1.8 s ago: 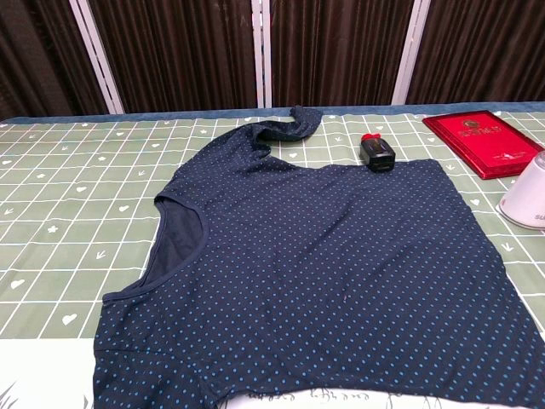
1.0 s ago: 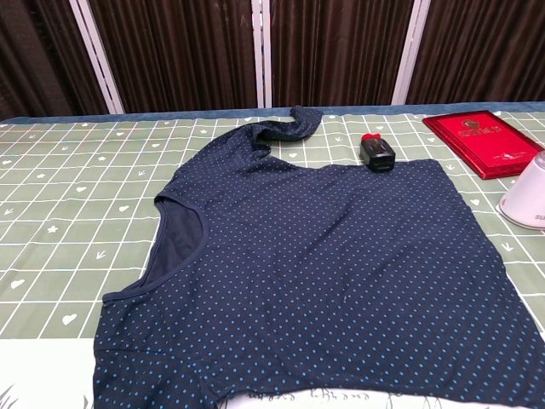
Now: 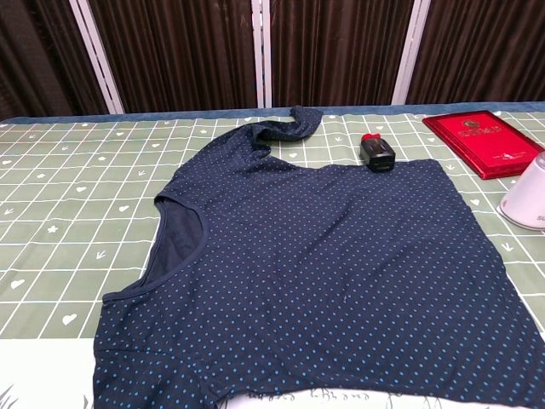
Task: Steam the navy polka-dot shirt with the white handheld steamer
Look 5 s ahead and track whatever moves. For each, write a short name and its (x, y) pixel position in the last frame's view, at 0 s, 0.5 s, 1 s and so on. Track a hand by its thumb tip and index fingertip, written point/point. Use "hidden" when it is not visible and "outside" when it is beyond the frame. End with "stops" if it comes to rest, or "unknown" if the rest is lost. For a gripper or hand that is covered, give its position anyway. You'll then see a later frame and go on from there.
white handheld steamer: (543, 191) (543, 191) (543, 191) (543, 190) (535, 174) (473, 174) (374, 206) (328, 254) (350, 259) (414, 240) (418, 243)
right robot hand: outside outside outside outside outside outside (404, 195)/(373, 170) (358, 237)/(325, 217) (380, 244)/(348, 223) (444, 228)/(412, 203) (450, 234)/(416, 208)

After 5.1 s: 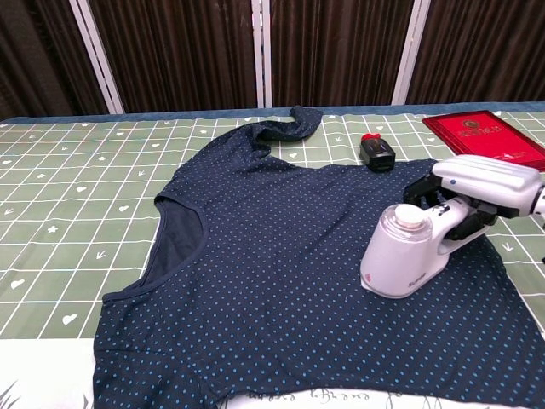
white handheld steamer: (416, 245) (366, 275) (354, 281) (407, 248) (452, 225) (416, 268) (390, 308) (439, 278) (464, 284) (461, 327) (488, 278)
right robot hand: (448, 237)/(414, 210) (404, 261)/(367, 237) (394, 266)/(356, 242) (442, 236)/(408, 212) (483, 218)/(452, 192) (455, 254)/(415, 229) (433, 286)/(387, 265) (479, 261)/(435, 237) (506, 266)/(459, 241) (512, 301)/(454, 280) (533, 258)/(491, 234)

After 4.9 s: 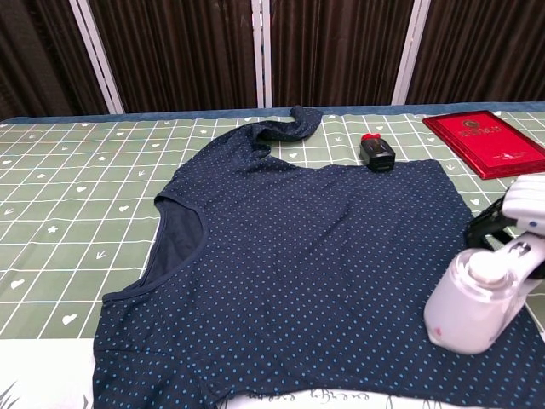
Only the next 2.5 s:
white handheld steamer: (480, 294) (520, 215) (536, 180) (543, 173) (543, 197) (543, 203)
right robot hand: (530, 275)/(480, 250) (543, 189)/(532, 172) outside outside outside outside

